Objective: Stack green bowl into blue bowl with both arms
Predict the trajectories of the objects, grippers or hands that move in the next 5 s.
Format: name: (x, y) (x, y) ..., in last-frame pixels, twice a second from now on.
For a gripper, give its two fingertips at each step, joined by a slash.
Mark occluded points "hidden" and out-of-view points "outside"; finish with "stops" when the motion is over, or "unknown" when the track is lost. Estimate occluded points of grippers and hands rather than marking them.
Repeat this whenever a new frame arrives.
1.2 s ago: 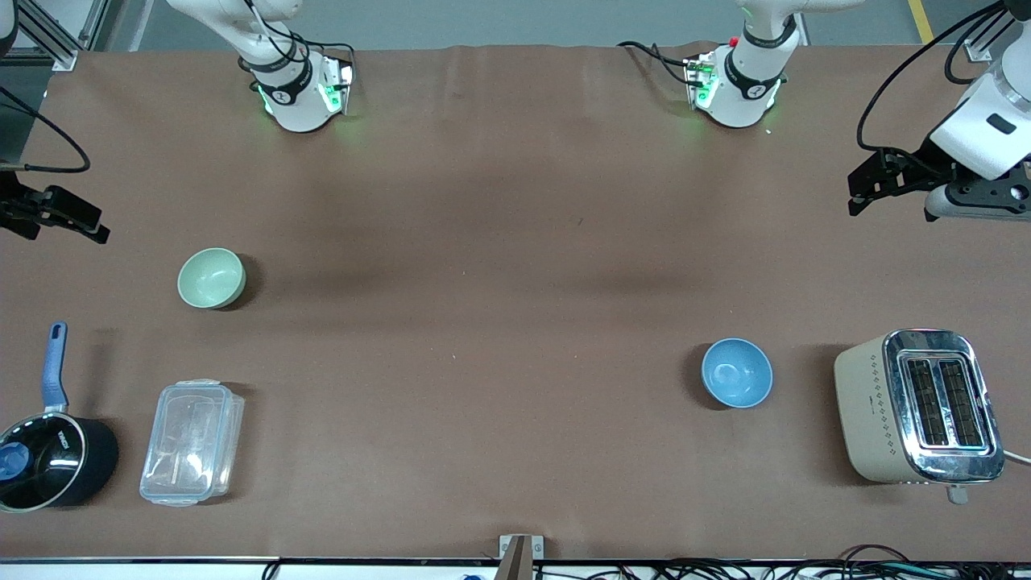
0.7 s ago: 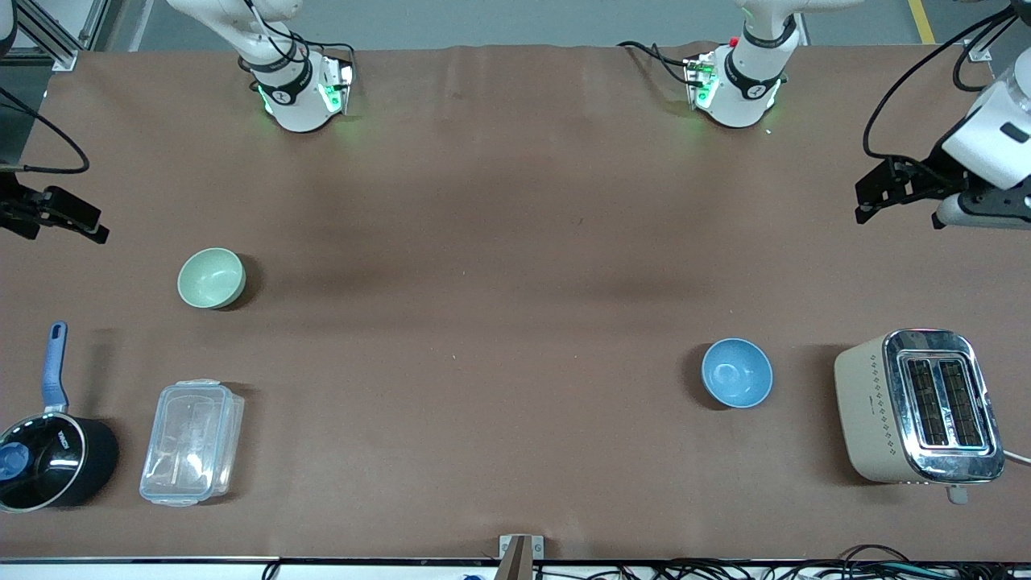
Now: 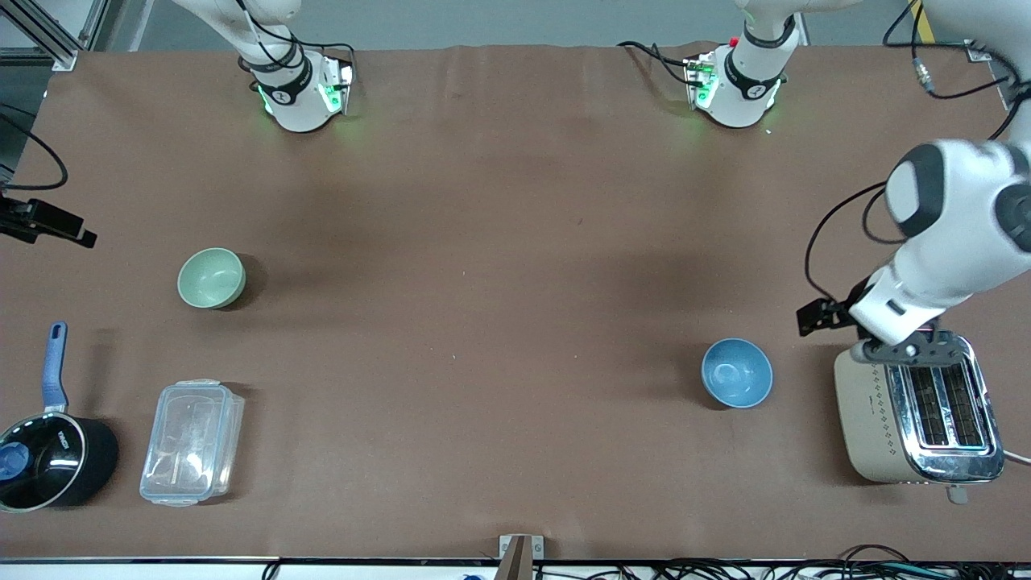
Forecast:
green bowl: (211, 279) (211, 279) (211, 279) (213, 279) (210, 281) (201, 285) (231, 291) (341, 307) (435, 307) (474, 300) (485, 295)
blue bowl: (736, 372) (736, 372) (729, 374) (676, 371) (573, 346) (500, 309) (487, 302) stops
robot's left gripper: (803, 332)/(856, 335) (763, 361)/(805, 363) (749, 374)/(771, 375) (720, 380)/(721, 380) (594, 340)/(596, 340) (524, 295)/(525, 294) (509, 297)/(522, 294) (586, 343)/(631, 326) (735, 333)/(794, 317) (809, 273)/(876, 264) (865, 227)/(935, 225)
robot's right gripper: (42, 239)/(94, 243) (86, 258)/(128, 266) (146, 268)/(178, 274) (190, 269)/(211, 273) (201, 275)/(203, 275) (161, 278)/(162, 279) (205, 285)/(207, 286) (320, 302)/(322, 302) (420, 301)/(422, 301) (457, 284)/(459, 284) (459, 284)/(461, 284)

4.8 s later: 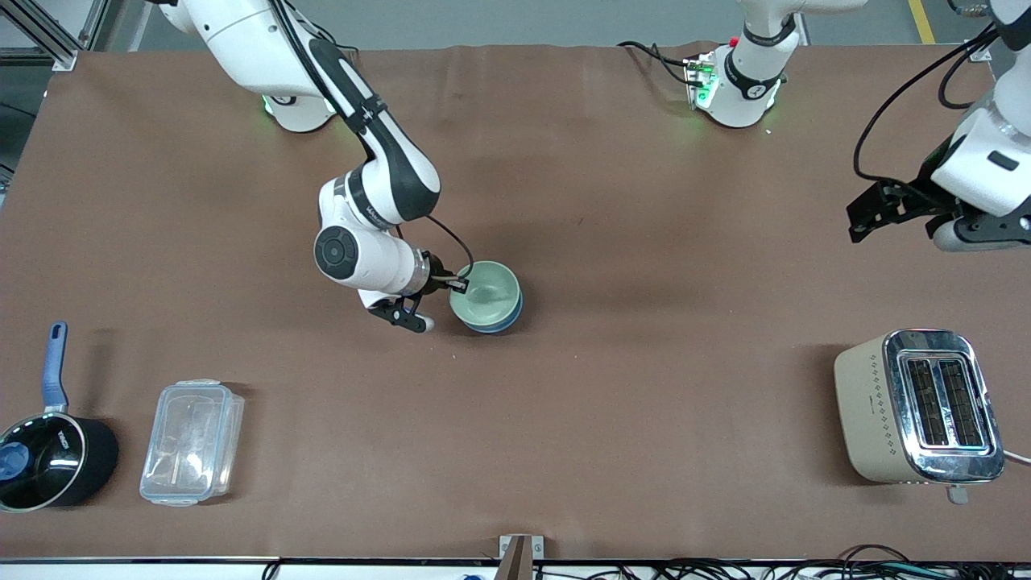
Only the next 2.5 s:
robot's left gripper: (854, 239)/(924, 235) (873, 219)/(944, 217) (871, 218)/(941, 217) (868, 218)/(938, 217) (850, 216)/(921, 218) (847, 216)/(918, 219)
robot's right gripper: (461, 282)/(463, 282) (464, 282)/(466, 283) (463, 283)/(470, 286) (458, 287)/(465, 290) (397, 293)/(424, 305) (209, 306)/(248, 321)

